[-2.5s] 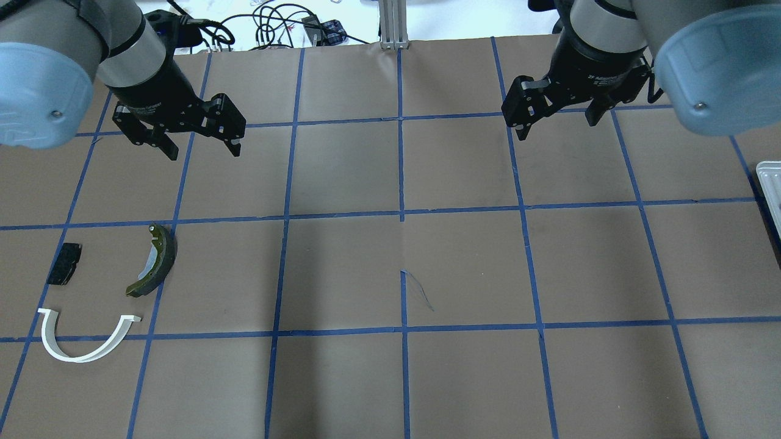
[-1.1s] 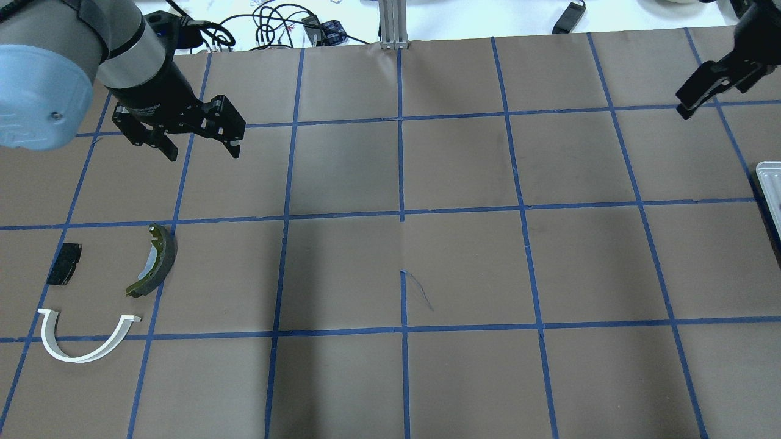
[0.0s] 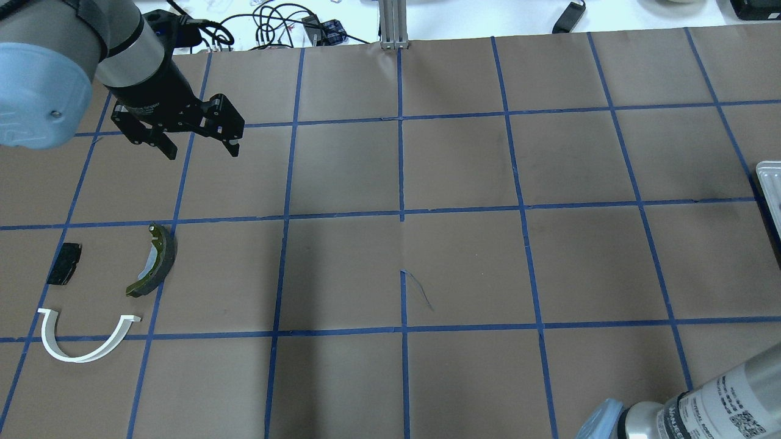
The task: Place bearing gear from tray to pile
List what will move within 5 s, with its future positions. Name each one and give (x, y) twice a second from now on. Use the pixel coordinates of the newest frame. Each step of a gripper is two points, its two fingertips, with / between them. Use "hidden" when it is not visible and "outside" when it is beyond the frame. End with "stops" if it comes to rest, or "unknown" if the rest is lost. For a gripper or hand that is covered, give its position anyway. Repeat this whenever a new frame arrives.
small black bearing gear: hidden hidden hidden hidden hidden hidden hidden hidden (552, 148) (452, 193) hidden
robot's right gripper: outside outside outside outside outside outside outside (730, 149)/(741, 144) (587, 141)/(598, 137) (443, 200)/(455, 198) (381, 256)/(393, 255)

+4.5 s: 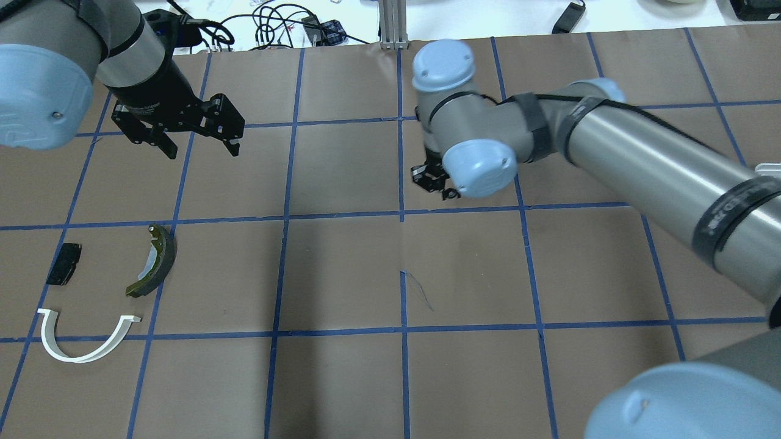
small black bearing gear: (448, 195) hidden (372, 263) (372, 263) (372, 263) (372, 263) (372, 263) (372, 263) (372, 263) (365, 255) (334, 224)
robot's left gripper: (179, 154)/(235, 151) (179, 155)/(236, 152) (180, 156)/(237, 152) (216, 165)/(271, 160) (298, 205)/(348, 202) (330, 240)/(376, 239) (343, 253)/(387, 252) (354, 256)/(386, 256) (356, 259)/(384, 259) (365, 260)/(376, 260) (333, 212)/(345, 213)
robot's right gripper: (440, 203)/(452, 201) (380, 257)/(392, 256) (379, 235)/(408, 234) (476, 164)/(521, 162) (644, 146)/(692, 143) (767, 188)/outside outside outside outside outside outside

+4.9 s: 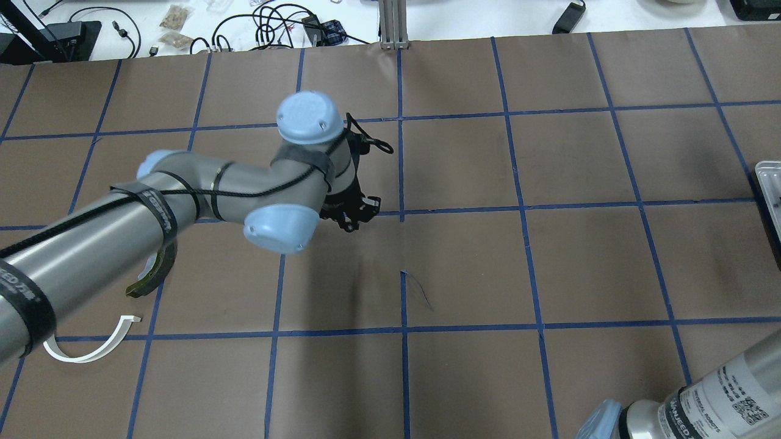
small black bearing gear: (350, 227) (244, 209) (137, 191) (103, 221) (111, 241) (116, 250) (119, 258) (123, 266) stops
small black bearing gear: hidden hidden (492, 173) (391, 231) hidden hidden hidden (361, 254) stops
robot's left gripper: (344, 224)/(356, 225) (224, 161)/(236, 162) (124, 178)/(135, 178) (97, 219)/(108, 219) (108, 242)/(118, 242) (112, 257)/(122, 257) (115, 260)/(125, 260) (97, 248)/(134, 248) (123, 189)/(169, 186) (249, 183)/(296, 179) (322, 213)/(368, 210)
robot's right gripper: outside (726, 143)/(739, 140) (531, 161)/(543, 160) (395, 227)/(407, 227) (359, 252)/(375, 252) (392, 178)/(434, 175) (480, 106)/(535, 98) (505, 128)/(566, 119) (523, 130)/(585, 121) (528, 131)/(591, 123) (527, 129)/(591, 123)

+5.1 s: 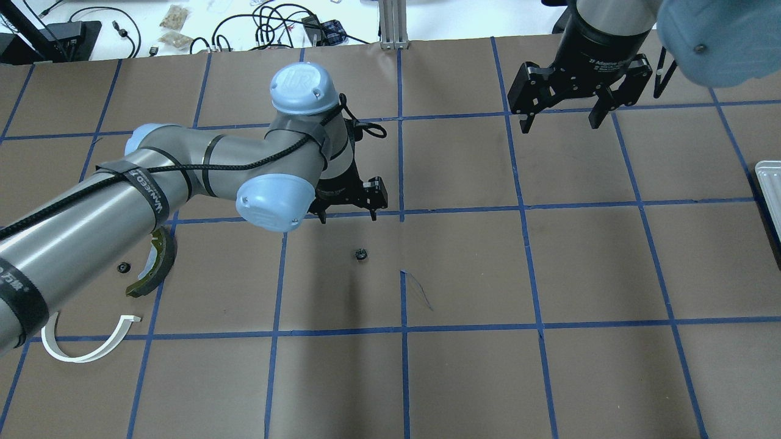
small black bearing gear: (361, 254) (361, 254) (361, 253) (362, 251) (362, 249) (322, 202) (253, 166) (150, 170) (108, 193) (108, 221) (108, 250)
robot's left gripper: (326, 218)/(372, 215) (336, 250)/(378, 247) (343, 256)/(374, 254) (349, 254)/(372, 253) (359, 251)/(370, 250) (324, 196)/(336, 195) (228, 160)/(240, 159) (139, 167)/(150, 167) (74, 197)/(85, 198) (85, 233)/(95, 233) (100, 256)/(109, 257)
robot's right gripper: (526, 128)/(591, 124) (524, 127)/(590, 130) (526, 126)/(592, 129) (524, 126)/(590, 130) (525, 125)/(590, 129) (527, 124)/(592, 128) (532, 126)/(597, 131) (539, 124)/(604, 130) (540, 121)/(605, 127) stops

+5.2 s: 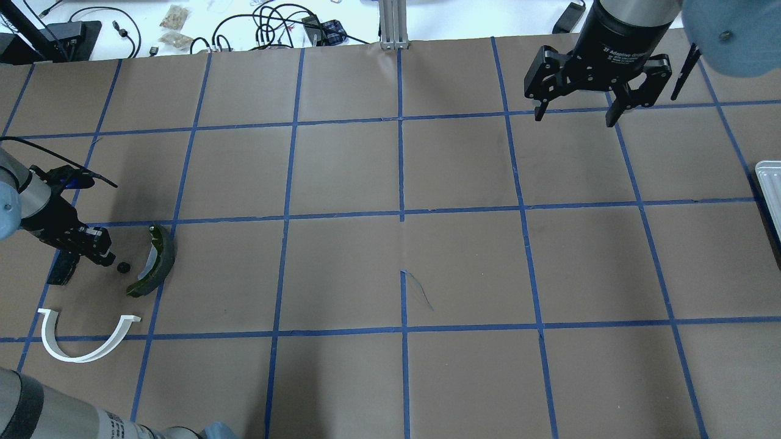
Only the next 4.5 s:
robot's left gripper: (103, 261)/(112, 261) (104, 264)/(113, 264) (105, 265)/(114, 265) (90, 259)/(119, 260) (79, 212)/(118, 217) (100, 161)/(148, 162) (162, 141)/(215, 137) (184, 149)/(238, 146) (188, 164)/(244, 164) (181, 168)/(238, 169)

